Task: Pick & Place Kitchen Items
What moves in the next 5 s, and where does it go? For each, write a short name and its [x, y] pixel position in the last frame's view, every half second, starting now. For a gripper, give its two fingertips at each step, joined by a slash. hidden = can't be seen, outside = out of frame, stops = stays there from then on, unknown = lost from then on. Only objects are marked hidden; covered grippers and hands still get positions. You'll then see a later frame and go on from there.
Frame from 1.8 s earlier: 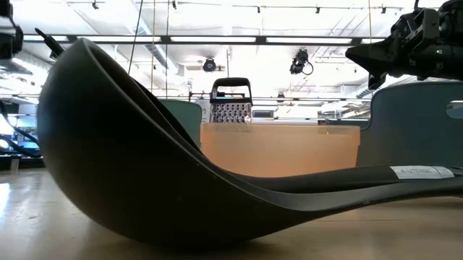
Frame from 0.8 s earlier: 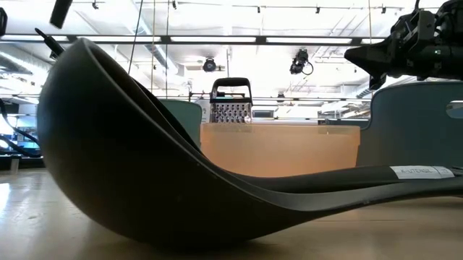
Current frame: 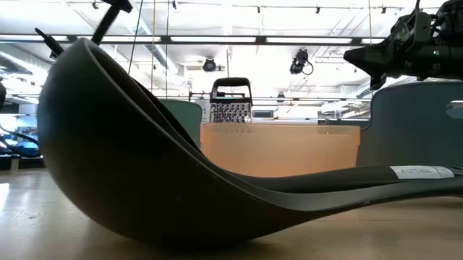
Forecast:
grey spatula with black handle: [117, 6] [154, 48] [151, 64] [149, 66] [151, 78] [152, 85] [155, 96] [158, 107] [161, 118] hidden hidden
robot's left gripper: [132, 10]/[133, 9] [145, 62]/[146, 63] [139, 66]/[137, 69] [140, 60]/[137, 63] [147, 71]/[143, 73] [149, 80]/[145, 82] [149, 80]/[144, 82] [153, 90]/[149, 91] [158, 101]/[153, 102] [159, 104]/[149, 107] [160, 96]/[151, 99]

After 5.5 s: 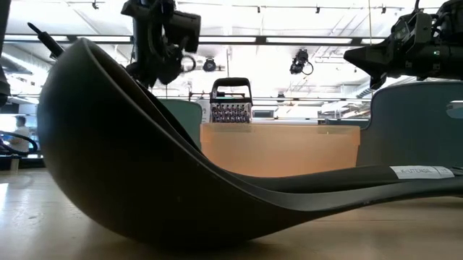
robot's left gripper: [151, 87]/[147, 89] [157, 31]/[157, 31] [154, 14]/[154, 14] [147, 36]/[147, 36] [140, 54]/[140, 53] [141, 48]/[140, 48] [141, 48]/[141, 48] [141, 50]/[141, 49] stops
robot's right gripper: [344, 55]/[343, 57] [344, 55]/[343, 57] [344, 55]/[343, 57] [344, 57]/[343, 59] [343, 45]/[343, 45] [376, 10]/[376, 11] outside outside outside outside outside

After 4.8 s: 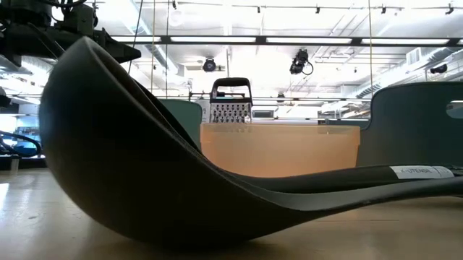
robot's right gripper: outside outside outside outside outside outside/[454, 144] [445, 160]/[407, 159] [441, 206]/[394, 194] [413, 198]/[393, 193] [415, 199]/[395, 193] [388, 189]/[370, 185]

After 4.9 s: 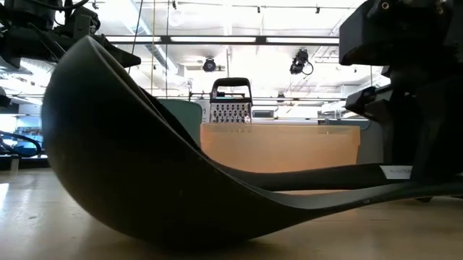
black ladle: [205, 171] [205, 171] [205, 171] [205, 171] [204, 171] [216, 170] [233, 164] [216, 165] [213, 169] stops
black serving spoon with white label: [255, 163] [236, 164] [236, 164] [237, 164] [237, 164] [237, 164] [220, 164] [211, 164] stops
robot's right gripper: [409, 196]/[388, 191] [393, 190]/[365, 185] outside/[412, 79] outside outside outside/[451, 213] [362, 190]/[347, 188] [318, 176]/[303, 177] [391, 68]/[351, 96] outside outside

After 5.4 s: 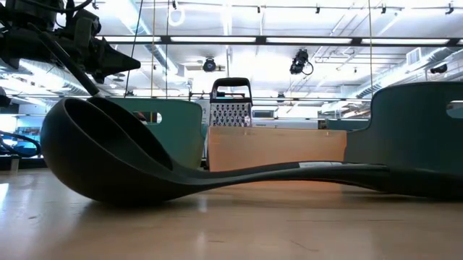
steel-handled utensil: hidden hidden [456, 209] [455, 211] [455, 211] [455, 212] [453, 209] [450, 206] stops
robot's left gripper: [140, 64]/[140, 64] [140, 46]/[139, 46] [147, 50]/[147, 50] [167, 19]/[167, 18] [219, 18]/[219, 17] [337, 28]/[336, 27] [438, 42]/[442, 29] [424, 77]/[427, 67] stops

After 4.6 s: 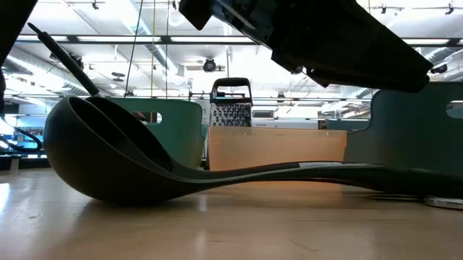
black ladle: [213, 170] [213, 170] [212, 170] [218, 170] [232, 169] [237, 169] [237, 169] [237, 169] [237, 169] [239, 169] [243, 169]
steel-handled utensil: [449, 204] [449, 204] [412, 206] [383, 207] [365, 205] [358, 205] [358, 205] [358, 205] [357, 205] [354, 205] [351, 205]
robot's left gripper: [425, 76]/[427, 66] [416, 87]/[420, 81] [376, 127]/[374, 123] [342, 175]/[334, 187] [307, 207]/[292, 223] [288, 243]/[281, 251] [289, 240]/[284, 245] [286, 238]/[282, 243] [282, 239]/[278, 240] [282, 220]/[279, 221] [247, 198]/[225, 211]
robot's right gripper: outside outside outside outside/[458, 249] [389, 221]/[382, 220] [365, 206]/[361, 206] [395, 191]/[386, 193] outside/[450, 217] outside outside outside

